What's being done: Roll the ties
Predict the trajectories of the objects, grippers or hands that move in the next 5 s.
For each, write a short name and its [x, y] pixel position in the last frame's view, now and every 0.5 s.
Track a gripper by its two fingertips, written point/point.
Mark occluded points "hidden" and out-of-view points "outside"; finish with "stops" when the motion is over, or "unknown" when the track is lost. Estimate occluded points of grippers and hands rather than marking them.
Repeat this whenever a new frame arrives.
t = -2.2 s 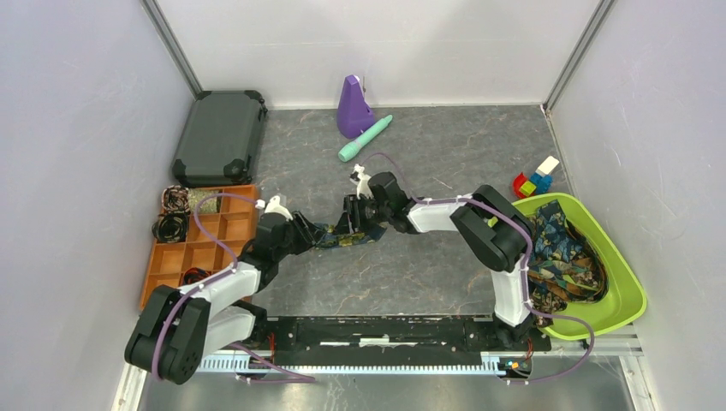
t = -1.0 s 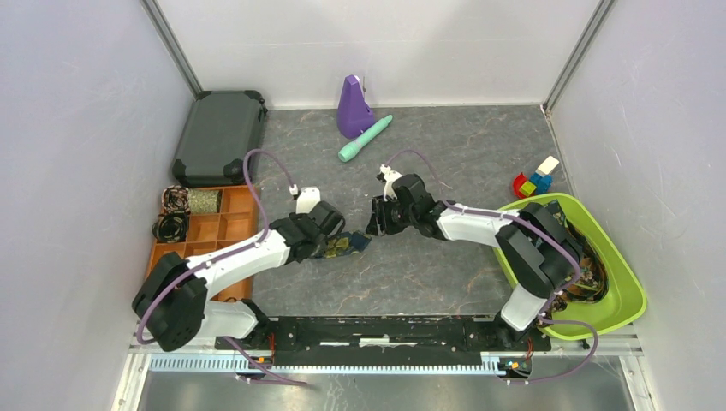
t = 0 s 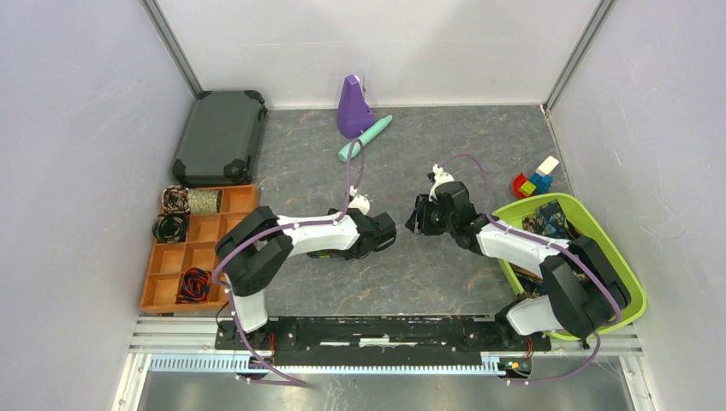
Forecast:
dark blue tie with yellow pattern: [338, 250] [341, 251] [345, 253] [351, 254] [355, 254] stops
robot's left gripper: [316, 238]/[327, 242] [320, 240]/[334, 247] [325, 241]/[342, 249] [332, 241]/[350, 251] [336, 240]/[356, 250] [335, 233]/[360, 241] [292, 232]/[318, 231] [289, 244]/[314, 242] [291, 247]/[315, 246] [299, 246]/[325, 244] [313, 243]/[341, 241]
robot's right gripper: [407, 224]/[417, 224] [409, 223]/[418, 223] [409, 224]/[418, 224] [404, 236]/[411, 236] [395, 240]/[400, 240] [395, 240]/[400, 239] [356, 221]/[361, 220] [333, 236]/[337, 235] [339, 239]/[343, 238] [348, 242]/[352, 241] [360, 245]/[363, 243]

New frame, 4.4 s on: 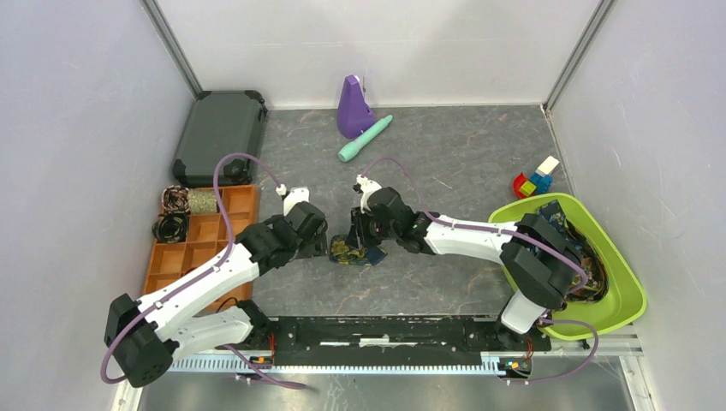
robot's left gripper: [297, 245]/[322, 244] [311, 243]/[339, 241] [324, 244]/[350, 242] [331, 245]/[357, 243] [338, 246]/[362, 245] [342, 247]/[364, 246] [343, 247]/[364, 246] [341, 247]/[366, 246] [329, 243]/[354, 240] [333, 247]/[356, 244] [339, 249]/[358, 245]
robot's right gripper: [347, 241]/[350, 240] [358, 245]/[361, 243] [362, 246]/[365, 245] [366, 247]/[368, 246] [372, 250]/[374, 249] [373, 250]/[375, 249] [368, 242]/[373, 240] [368, 245]/[371, 244] [366, 247]/[370, 246] stops

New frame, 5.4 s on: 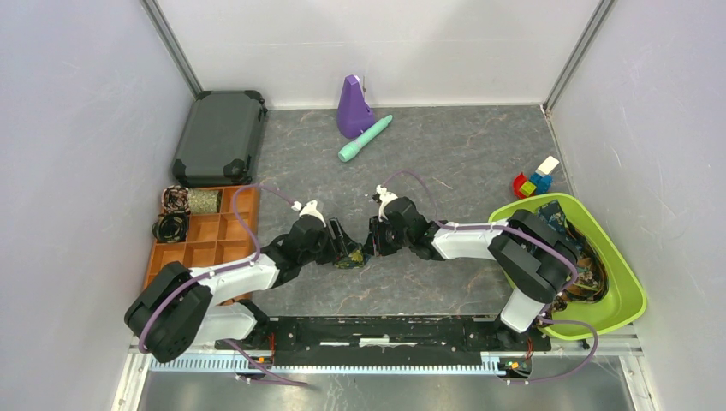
dark blue tie with yellow pattern: [352, 255] [350, 255] [349, 256] [346, 258] [345, 259] [345, 259] [353, 256] [355, 253] [353, 251] [341, 243] [298, 211]
robot's left gripper: [340, 250]/[357, 245] [338, 251]/[355, 244] [335, 251]/[355, 244] [333, 254]/[353, 247] [333, 258]/[354, 248] [339, 257]/[356, 247] [345, 257]/[358, 250] [347, 254]/[360, 250] [348, 256]/[360, 252] [335, 245]/[347, 240] [294, 217]/[306, 209]
robot's right gripper: [363, 250]/[366, 249] [365, 262]/[371, 259] [352, 283]/[356, 282] [344, 273]/[348, 272] [344, 269]/[347, 268] [345, 268]/[348, 267] [361, 276]/[367, 274] [377, 243]/[385, 240] [372, 248]/[379, 245] [375, 238]/[382, 236] [376, 239]/[383, 236]

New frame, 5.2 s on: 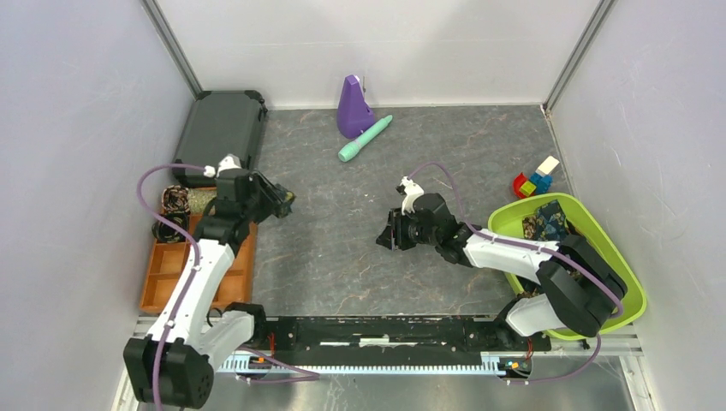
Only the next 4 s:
dark blue tie with yellow pattern: [281, 199] [262, 192] [242, 185] [236, 192] [237, 200] [237, 200] [237, 200] [237, 200] hidden
robot's left gripper: [272, 204]/[285, 194] [231, 195]/[241, 182] [227, 192]/[234, 179] [228, 202]/[235, 188] [231, 207]/[239, 189] [228, 208]/[238, 185] [223, 216]/[235, 189] [216, 209]/[234, 183] [261, 208]/[288, 196]
robot's right gripper: [377, 240]/[384, 238] [378, 243]/[385, 241] [378, 246]/[384, 244] [377, 247]/[384, 245] [377, 248]/[383, 246] [377, 248]/[383, 246] [377, 247]/[383, 245] [374, 241]/[385, 236] [373, 220]/[389, 207]

